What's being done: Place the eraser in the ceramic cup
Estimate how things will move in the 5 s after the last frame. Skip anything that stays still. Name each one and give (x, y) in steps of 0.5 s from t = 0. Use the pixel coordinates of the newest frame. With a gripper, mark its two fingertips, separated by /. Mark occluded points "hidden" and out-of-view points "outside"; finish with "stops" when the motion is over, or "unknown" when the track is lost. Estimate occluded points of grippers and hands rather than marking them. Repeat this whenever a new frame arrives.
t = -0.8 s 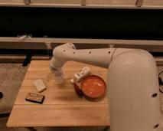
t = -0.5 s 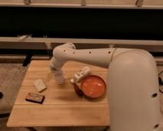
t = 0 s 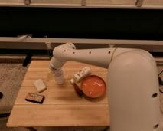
robot's right gripper: (46, 81)/(51, 66) (46, 81)/(51, 66) (46, 81)/(51, 66) (46, 81)/(51, 66) (46, 81)/(50, 66) (36, 88)/(39, 72) (24, 102)/(25, 85) (23, 111)/(23, 94) (27, 109)/(27, 94) (29, 107)/(30, 91) (29, 108)/(30, 93)

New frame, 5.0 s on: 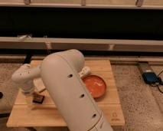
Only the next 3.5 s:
black and orange eraser: (35, 98) (35, 99) (35, 88) (36, 78) (37, 67) (43, 67) (48, 68) (53, 68)
robot's right gripper: (29, 108)/(30, 93) (29, 104)/(30, 98) (27, 98)/(27, 97) (23, 84)/(23, 83) (32, 67)/(32, 66) (43, 65)/(43, 64) (46, 69)/(48, 63) (46, 74)/(51, 60)

